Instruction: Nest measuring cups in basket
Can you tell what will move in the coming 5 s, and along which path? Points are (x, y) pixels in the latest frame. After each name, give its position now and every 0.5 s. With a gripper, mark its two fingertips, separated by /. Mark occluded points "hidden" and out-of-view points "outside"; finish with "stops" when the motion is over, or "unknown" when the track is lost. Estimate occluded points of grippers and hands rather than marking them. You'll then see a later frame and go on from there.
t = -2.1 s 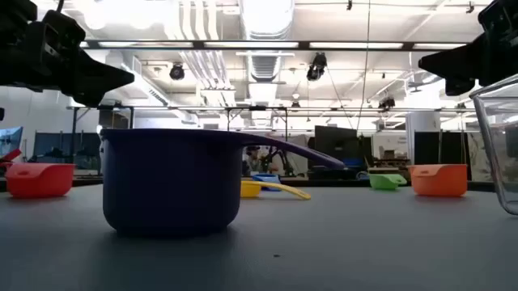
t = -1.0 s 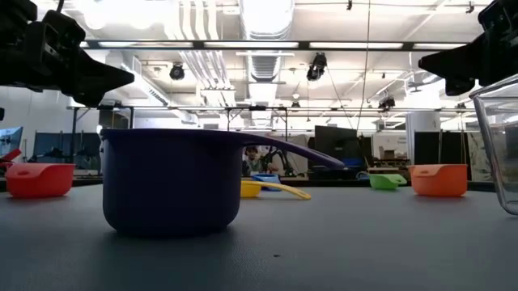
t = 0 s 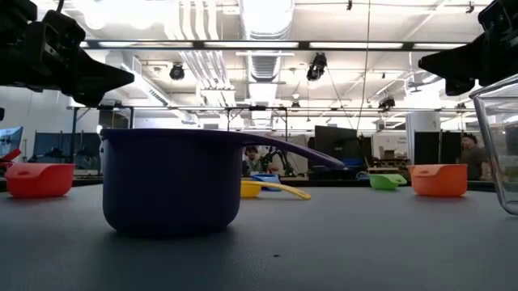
robot's right gripper: (421, 83)/(420, 83) (421, 82)/(420, 83) (421, 80)/(419, 81) (418, 36)/(417, 37) (409, 14)/(409, 15) outside (402, 43)/(405, 48) (411, 77)/(418, 82) (418, 123)/(425, 119) (420, 140)/(423, 139) (427, 162)/(430, 159)

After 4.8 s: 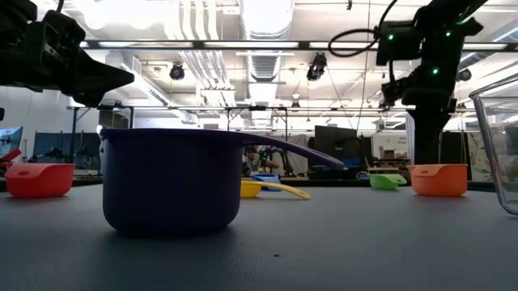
purple measuring cup: (180, 177) (180, 177) (180, 177) (180, 177) (180, 177) (180, 177) (180, 177) (180, 177) (187, 176) stops
orange measuring cup: (439, 179) (439, 179) (420, 179) (391, 152) (344, 79) (311, 32) (256, 34) (202, 60) (170, 115) (162, 141) (162, 141)
robot's right gripper: (424, 152)/(428, 150) (430, 174)/(433, 170) (421, 170)/(421, 169) (401, 142)/(401, 142) (347, 74)/(347, 74) (314, 29)/(314, 29) (262, 35)/(262, 35) (224, 67)/(224, 67) (216, 78)/(216, 82) (222, 55)/(215, 69) (222, 57)/(219, 68)

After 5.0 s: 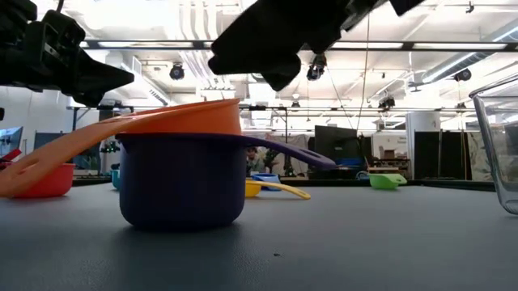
purple measuring cup: (190, 176) (190, 176) (190, 176) (190, 176) (190, 176) (187, 176) (192, 168) (209, 141) (264, 108) (322, 132) (341, 162)
orange measuring cup: (162, 141) (168, 160) (168, 160) (168, 160) (168, 160) (164, 161) (153, 153) (166, 129) (238, 103) (304, 132) (326, 158)
robot's right gripper: (222, 57)/(219, 68) (242, 120)/(240, 125) (266, 117)/(260, 130) (309, 105)/(295, 148) (290, 90)/(278, 139) (282, 117)/(270, 167) (271, 179)/(267, 196) (250, 131)/(250, 131) (304, 93)/(304, 93) (354, 126)/(354, 126) (365, 162)/(366, 163)

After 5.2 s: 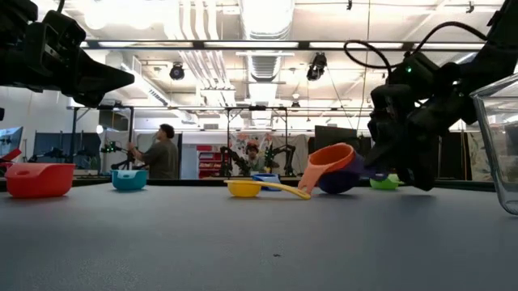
purple measuring cup: (342, 171) (351, 177) stops
orange measuring cup: (330, 164) (346, 172) stops
robot's left gripper: (132, 79)/(132, 79) (132, 79)/(132, 79) (132, 79)/(132, 79) (132, 79)/(132, 79) (132, 79)/(132, 79) (132, 78)/(132, 78) (137, 81)/(137, 81) (106, 109)/(106, 109) (73, 135)/(79, 135) (61, 162)/(81, 160) (57, 175)/(69, 175)
robot's right gripper: (367, 170)/(368, 173) (366, 160)/(374, 177) (375, 128)/(382, 142) (355, 90)/(356, 102) (365, 84)/(364, 92) stops

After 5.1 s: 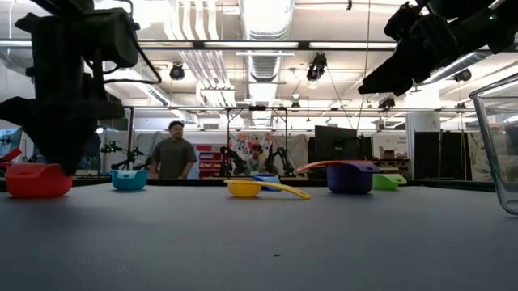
red measuring cup: (40, 179) (117, 154) (192, 147) (267, 140) (308, 118) (316, 101) (318, 86) (328, 86) (340, 83) (337, 83) (331, 84)
robot's left gripper: (62, 175)/(69, 175) (134, 145)/(134, 145) (232, 123)/(232, 123) (283, 130)/(284, 130) (316, 112)/(316, 112) (331, 77)/(331, 77) (328, 74)/(328, 74) (336, 74)/(336, 74) (350, 67)/(350, 67) (351, 66)/(351, 66) (343, 75)/(347, 73)
robot's right gripper: (364, 85)/(360, 92) (364, 85)/(360, 92) (368, 92)/(363, 99) (379, 116)/(377, 119) (364, 106)/(366, 115) (348, 91)/(353, 101) (330, 91)/(337, 99) (330, 90)/(334, 98) (334, 102)/(337, 106) (335, 103)/(336, 104) (339, 111)/(339, 111)

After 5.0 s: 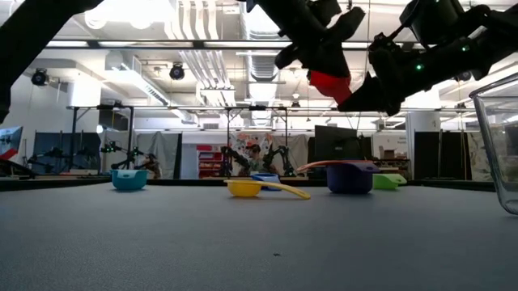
red measuring cup: (331, 84) (340, 98) (350, 106) (356, 127) (355, 141) (352, 151) (352, 159) (354, 166) stops
robot's left gripper: (343, 75)/(347, 73) (324, 75)/(333, 73) (339, 65)/(350, 62) (313, 84)/(322, 80) (312, 98)/(321, 92) (312, 100)/(322, 95) (311, 104)/(320, 99) (293, 126)/(302, 122) (289, 156)/(298, 154) (297, 171)/(307, 171) (293, 178)/(303, 178)
robot's right gripper: (339, 111)/(339, 111) (359, 117)/(359, 117) (378, 117)/(378, 117) (385, 127)/(385, 127) (380, 140)/(380, 141) (374, 145)/(375, 153) (387, 133)/(387, 153) (408, 144)/(406, 156) (394, 151)/(394, 152) (406, 163)/(406, 163) (395, 174)/(395, 174)

